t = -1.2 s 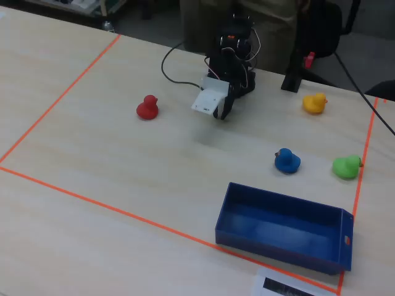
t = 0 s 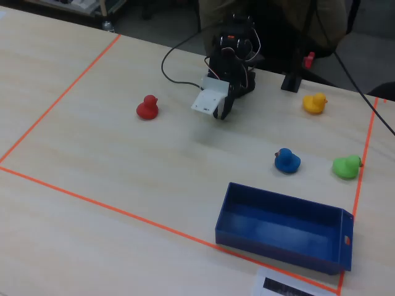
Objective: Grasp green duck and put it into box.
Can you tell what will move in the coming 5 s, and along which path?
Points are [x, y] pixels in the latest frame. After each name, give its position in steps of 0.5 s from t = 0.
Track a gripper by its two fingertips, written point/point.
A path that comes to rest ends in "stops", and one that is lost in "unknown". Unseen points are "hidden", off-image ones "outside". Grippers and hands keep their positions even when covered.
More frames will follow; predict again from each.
gripper: [217, 119]/[219, 120] [216, 119]/[218, 119] [218, 119]/[220, 120] [215, 110]/[228, 113] [280, 100]/[308, 97] [332, 128]/[363, 124] [345, 146]/[376, 141] [345, 155]/[375, 152] [342, 158]/[368, 157] [345, 155]/[370, 154] [346, 158]/[373, 157]

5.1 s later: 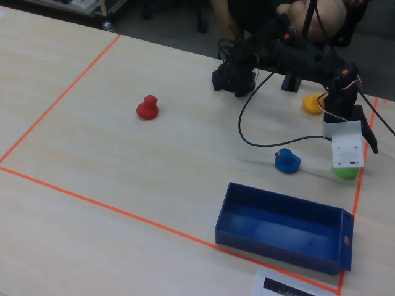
green rubber duck: [347, 167] [347, 167] [343, 168] [333, 162] [313, 170] [284, 196] [269, 211] [268, 218] [268, 225] stops
gripper: [346, 159]/[373, 158] [342, 164]/[370, 164] [341, 167]/[348, 167] [329, 161]/[335, 162] [321, 162]/[327, 162] [288, 192]/[293, 192] [268, 207]/[276, 208] [262, 186]/[269, 186] [236, 107]/[236, 107] [215, 115]/[215, 115] [217, 123]/[217, 123]

